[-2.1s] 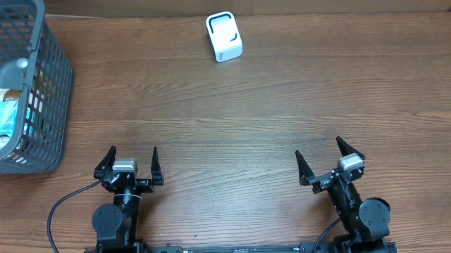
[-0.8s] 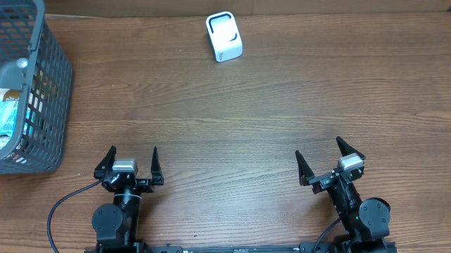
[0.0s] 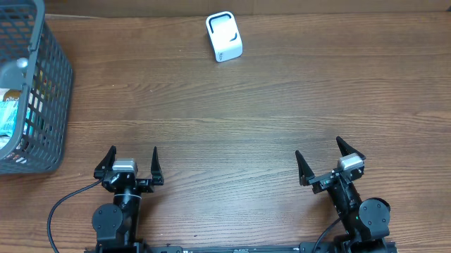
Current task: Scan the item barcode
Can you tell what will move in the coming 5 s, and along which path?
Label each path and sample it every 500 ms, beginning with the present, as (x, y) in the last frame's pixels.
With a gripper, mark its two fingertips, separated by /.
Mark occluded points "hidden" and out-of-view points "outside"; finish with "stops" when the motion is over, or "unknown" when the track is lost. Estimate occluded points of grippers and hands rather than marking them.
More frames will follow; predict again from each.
robot's left gripper: (116, 148)/(154, 148) (116, 148)/(154, 148) (112, 141)/(153, 143) (60, 136)/(127, 146) (28, 24)/(101, 42) outside/(116, 11) outside outside outside/(23, 52) (18, 73)/(49, 65) (33, 75)/(46, 72)

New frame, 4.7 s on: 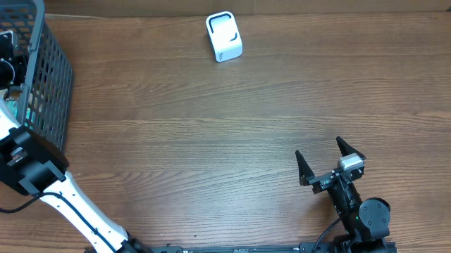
yellow bottle with silver cap: hidden hidden (4, 44) (54, 21) (140, 35) (235, 59) (256, 79) (277, 100) (295, 116) stops
robot's left gripper: (24, 77)/(53, 69) (33, 75)/(45, 71) outside (12, 1)/outside (149, 16)/(165, 16) (230, 43)/(244, 44) (285, 76)/(298, 79) (294, 94)/(307, 99) (290, 103)/(304, 108) (286, 105)/(318, 117) (283, 106)/(316, 118)

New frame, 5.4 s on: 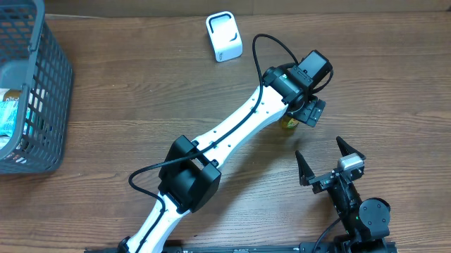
yellow bottle with silver cap: (291, 116) (291, 116) (293, 119) (288, 122) (283, 125) (279, 126) stops
robot's left gripper: (279, 100)/(311, 113) (285, 104)/(304, 115) (288, 110)/(298, 114) (277, 116)/(288, 120) (271, 122)/(284, 127) (262, 117)/(292, 128) (238, 52)/(273, 56) (29, 24)/(67, 2) outside outside outside/(22, 102)

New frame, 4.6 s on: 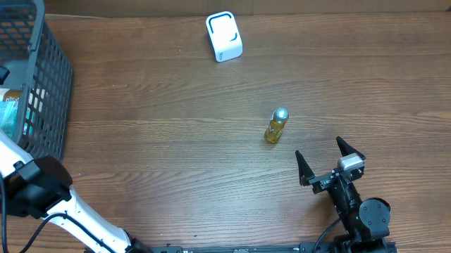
robot's left gripper: outside/(1, 87) (2, 137)/(26, 105) (19, 139)/(40, 109) (24, 143)/(44, 113) (23, 143)/(45, 114) (11, 134)/(35, 104) (19, 140)/(43, 112) (20, 140)/(43, 112) (20, 140)/(44, 112) (19, 138)/(43, 111) (19, 136)/(44, 108)

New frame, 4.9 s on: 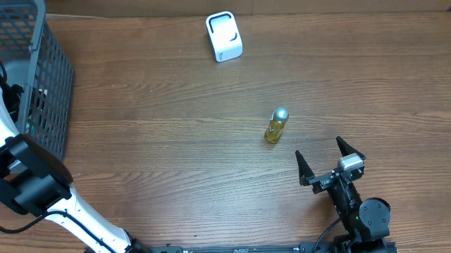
jar with green lid: hidden hidden hidden (8, 89) (28, 50) (122, 28) (192, 61) (215, 93) (227, 121) (230, 127) (231, 128)
small teal tissue pack: hidden hidden hidden hidden hidden hidden (202, 63) (215, 86) (228, 113) (231, 118) (231, 119)
robot's left gripper: (18, 137)/(43, 109) (24, 135)/(48, 108) (40, 136)/(54, 120) (12, 113)/(27, 97) outside/(14, 39) (108, 32)/(130, 20) (183, 62)/(205, 57) (204, 95)/(222, 89) (220, 124)/(236, 117) (214, 134)/(242, 119) (208, 101)/(240, 89)

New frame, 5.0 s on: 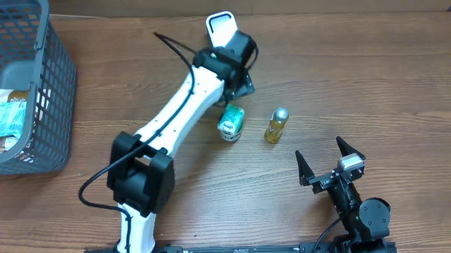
small teal tissue pack: (231, 119) (231, 119) (231, 119) (231, 119) (232, 119) (227, 121) (223, 124) (213, 122) (201, 118) (199, 124) (196, 130)
robot's left gripper: (208, 101)/(240, 89) (207, 94)/(229, 98) (218, 112)/(227, 114) (221, 119)/(233, 121) (228, 118)/(228, 118) (201, 101)/(202, 101) (209, 115)/(210, 115) (213, 124)/(214, 124) (192, 113)/(192, 113) (193, 129)/(197, 129) (175, 126)/(195, 123)

